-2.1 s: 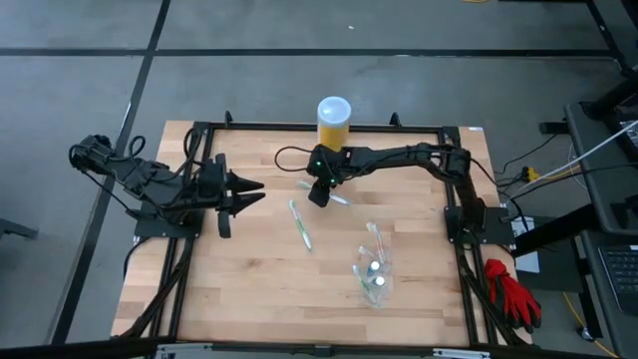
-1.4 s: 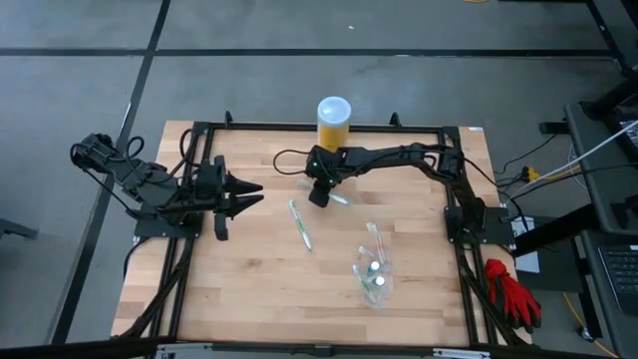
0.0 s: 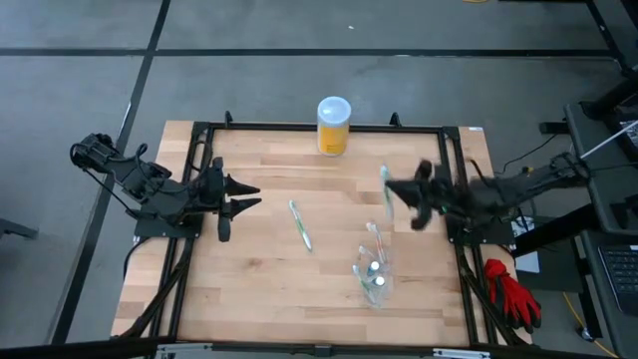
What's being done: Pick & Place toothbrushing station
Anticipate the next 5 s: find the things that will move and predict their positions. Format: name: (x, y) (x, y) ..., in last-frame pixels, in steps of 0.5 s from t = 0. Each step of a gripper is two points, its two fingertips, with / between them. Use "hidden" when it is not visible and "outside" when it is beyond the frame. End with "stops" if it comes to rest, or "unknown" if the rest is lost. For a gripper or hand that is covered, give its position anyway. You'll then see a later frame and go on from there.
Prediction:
teal and white toothbrush: (387, 193) (395, 243) (395, 277) (381, 290) (376, 292) (374, 293) (373, 294) (372, 295) (364, 297) stops
robot's left gripper: (261, 192)/(262, 200) (263, 190)/(265, 197) (287, 188)/(290, 194) (299, 191)/(302, 197) (302, 198)/(305, 204) (303, 199)/(306, 205) (303, 199)/(306, 205) (303, 199)/(306, 206) (277, 201)/(282, 204) (293, 236)/(299, 237) (299, 234)/(312, 234)
robot's right gripper: (384, 178)/(384, 178) (393, 234)/(393, 234) (398, 271)/(398, 271) (380, 281)/(380, 281) (369, 281)/(369, 281) (368, 285)/(368, 285) (373, 288)/(373, 287) (376, 296)/(375, 289) (383, 286)/(383, 276) (397, 265)/(396, 255) (404, 267)/(402, 256)

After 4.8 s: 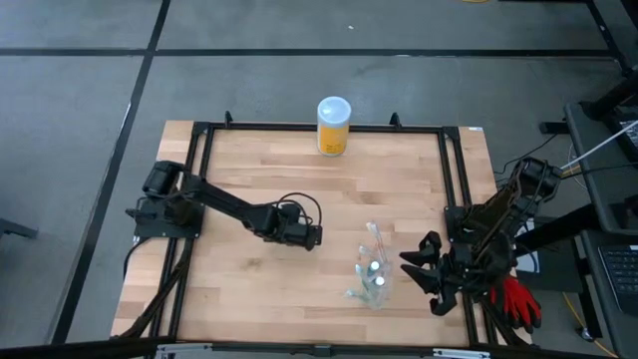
green and white toothbrush: hidden (304, 223) (313, 219) (330, 217) (345, 229) (340, 246) (342, 253) (361, 265) (380, 277) (383, 294) (390, 300)
robot's left gripper: (296, 235)/(308, 236) (303, 234)/(314, 233) (305, 235)/(306, 235) (324, 235)/(324, 235) (338, 243)/(338, 244) (332, 260)/(332, 260) (330, 265)/(330, 265) (326, 229)/(324, 235) (281, 184)/(283, 194) (281, 212)/(285, 220) (287, 221)/(290, 228)
robot's right gripper: (402, 266)/(400, 255) (409, 271)/(406, 259) (410, 270)/(408, 259) (402, 259)/(401, 248) (389, 244)/(384, 234) (346, 236)/(347, 221) (343, 235)/(342, 229) (349, 241)/(349, 239) (380, 269)/(380, 268) (390, 283)/(390, 282) (388, 292)/(388, 291)

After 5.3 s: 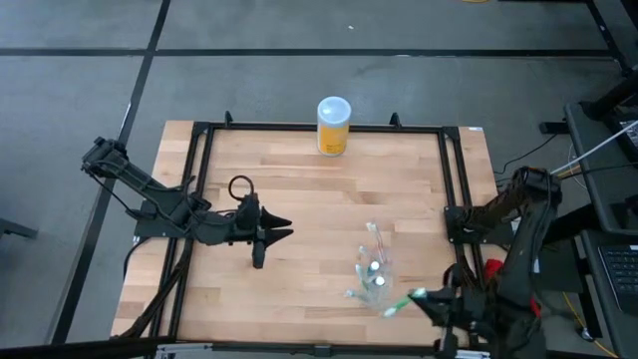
green and white toothbrush: (405, 302) (404, 270) (407, 271) (410, 273) (404, 280) (390, 291) (383, 294) (379, 297) (378, 301) (376, 305) (376, 306)
clear toothbrush holder with toiletries: (376, 279) (376, 279) (376, 279) (376, 279) (376, 279) (376, 279) (376, 280) (377, 282) (376, 286) (375, 290) (375, 292)
robot's left gripper: (292, 224)/(293, 231) (295, 216)/(297, 223) (297, 210)/(299, 217) (297, 209)/(299, 216) (297, 209)/(299, 216) (297, 210)/(299, 217) (298, 215)/(300, 221) stops
robot's right gripper: (406, 294)/(407, 292) (410, 260)/(410, 258) (427, 262)/(427, 261) (427, 257)/(428, 255) (407, 275)/(408, 274) (391, 280)/(391, 279) (385, 288)/(385, 287) (381, 294)/(381, 292) (380, 290)/(380, 288) (378, 299)/(379, 291) (375, 298)/(377, 286)

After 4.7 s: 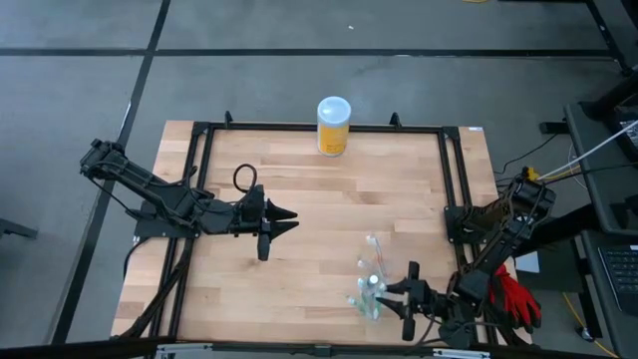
robot's left gripper: (298, 216)/(299, 223) (297, 216)/(299, 223) (297, 217)/(298, 224) (296, 216)/(298, 223) (296, 200)/(297, 207) (282, 162)/(282, 169) (264, 186)/(264, 193) (257, 195)/(257, 202) (256, 191)/(257, 196) stops
robot's right gripper: (376, 298)/(378, 288) (375, 298)/(378, 284) (371, 303)/(373, 287) (371, 306)/(372, 290) (388, 265)/(393, 248) (409, 237)/(412, 222) (412, 230)/(416, 216) (414, 227)/(418, 213) (414, 226)/(419, 212) (399, 235)/(405, 219) (373, 228)/(377, 213)

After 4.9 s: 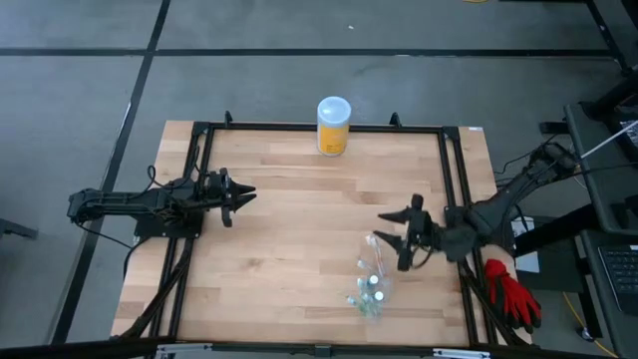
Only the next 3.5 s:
robot's right gripper: (374, 234)/(378, 219) (383, 223)/(385, 209) (393, 228)/(391, 214) (402, 233)/(398, 219) (407, 229)/(402, 216) stops

